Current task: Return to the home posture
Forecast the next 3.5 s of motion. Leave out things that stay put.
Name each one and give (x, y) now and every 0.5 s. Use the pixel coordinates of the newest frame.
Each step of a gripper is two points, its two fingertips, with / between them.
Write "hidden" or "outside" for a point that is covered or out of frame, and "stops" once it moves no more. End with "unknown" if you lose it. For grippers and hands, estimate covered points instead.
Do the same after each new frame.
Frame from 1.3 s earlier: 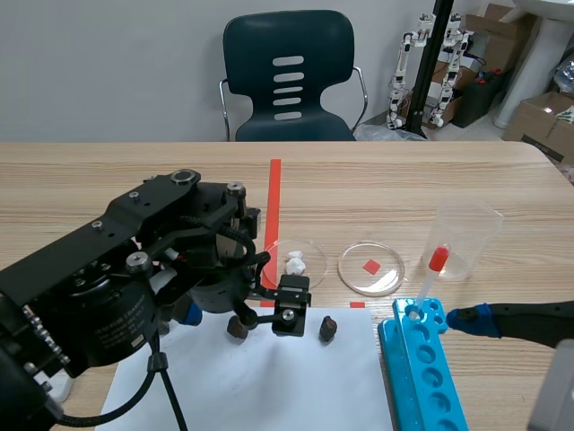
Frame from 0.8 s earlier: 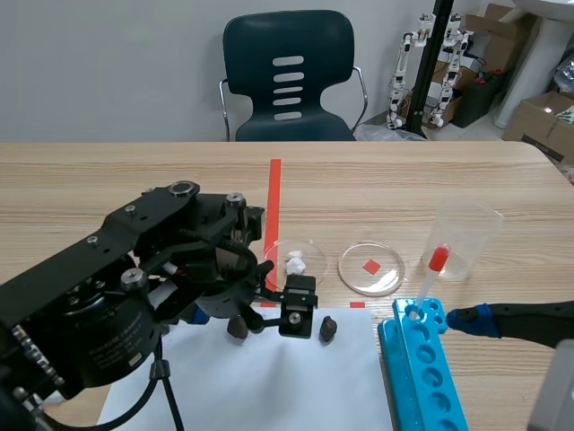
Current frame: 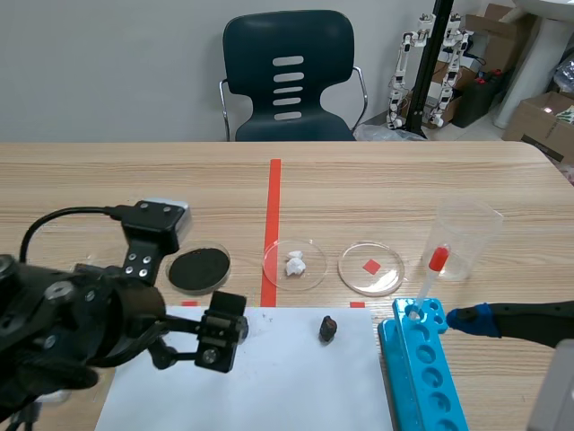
robot's left gripper: (148, 308)/(223, 319) (64, 278)/(147, 299) (33, 259)/(125, 296) (40, 262)/(132, 304) stops

